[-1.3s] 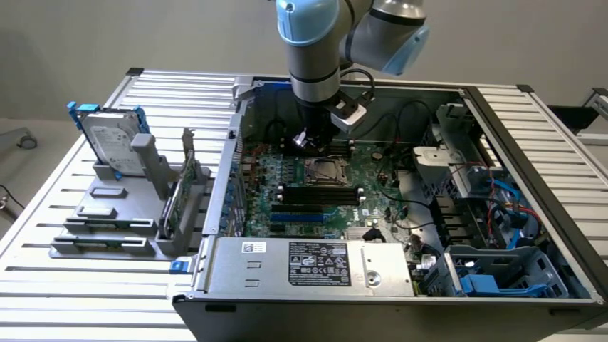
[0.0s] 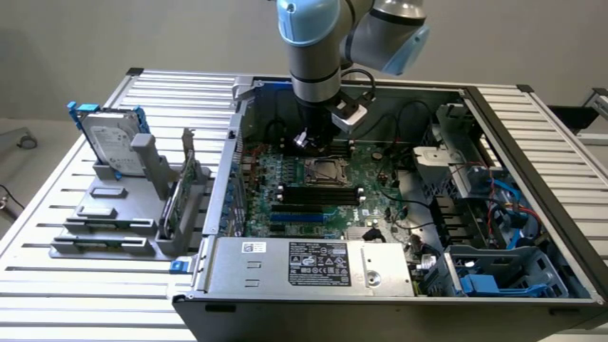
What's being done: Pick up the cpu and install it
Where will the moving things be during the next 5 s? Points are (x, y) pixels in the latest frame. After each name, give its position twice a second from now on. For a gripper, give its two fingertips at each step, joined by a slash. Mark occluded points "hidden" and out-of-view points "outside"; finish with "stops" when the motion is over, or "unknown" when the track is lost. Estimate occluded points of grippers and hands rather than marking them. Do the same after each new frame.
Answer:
gripper: (325, 153)/(325, 153) (325, 153)/(325, 153) (325, 153)/(325, 153) (323, 152)/(324, 152) (321, 150)/(322, 150) (319, 148)/(319, 148) (316, 146)/(316, 146) stops

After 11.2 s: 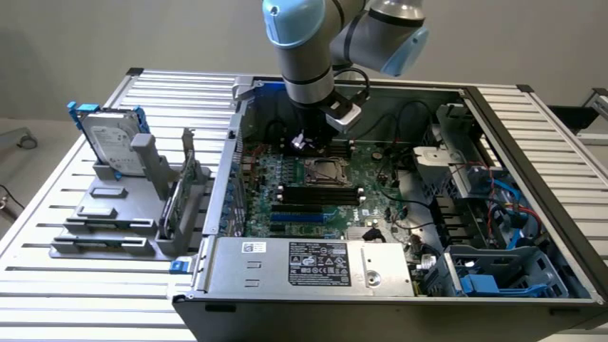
gripper: (325, 154)/(325, 154) (325, 154)/(326, 154) (326, 155)/(326, 154) (326, 155)/(326, 154) (325, 154)/(325, 153) (322, 153)/(322, 152) (321, 152)/(321, 152) (320, 150)/(320, 150) (319, 149)/(319, 149) (314, 146)/(314, 145) (312, 145)/(313, 144)

